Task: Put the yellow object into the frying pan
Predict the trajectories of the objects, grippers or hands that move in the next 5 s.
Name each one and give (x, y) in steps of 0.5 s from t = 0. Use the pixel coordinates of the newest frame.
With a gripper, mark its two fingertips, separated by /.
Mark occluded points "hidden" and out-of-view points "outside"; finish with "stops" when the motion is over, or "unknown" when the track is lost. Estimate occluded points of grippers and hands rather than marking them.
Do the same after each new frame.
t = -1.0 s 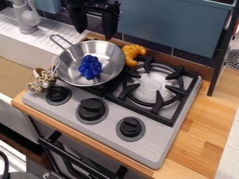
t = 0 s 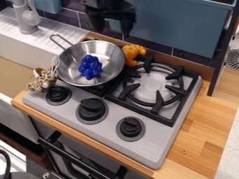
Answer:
yellow toy croissant: (133, 54) (133, 54) (133, 54) (133, 54) (133, 54) (135, 54) (136, 54) (139, 53) (140, 49) (135, 45) (117, 42)
black robot gripper: (99, 31)/(126, 35) (112, 33)/(135, 39) (122, 37)/(143, 43) (118, 39)/(141, 46) (121, 45)/(142, 52) (122, 50)/(143, 56) (124, 50)/(142, 56) (127, 50)/(146, 55) (128, 47)/(147, 51) (122, 42)/(142, 46) (105, 40)/(124, 44)

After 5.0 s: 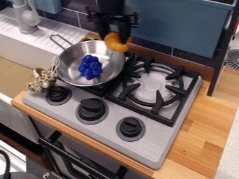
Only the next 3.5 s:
yellow toy croissant: (117, 42) (93, 38) (80, 40) (88, 46) (92, 58) stops
black robot gripper: (105, 40)/(124, 44) (82, 36)/(100, 40) (69, 37)/(87, 40) (76, 44)/(97, 47) (78, 41)/(100, 44) (80, 38)/(105, 39) (97, 33)/(126, 34) (95, 30)/(123, 34)

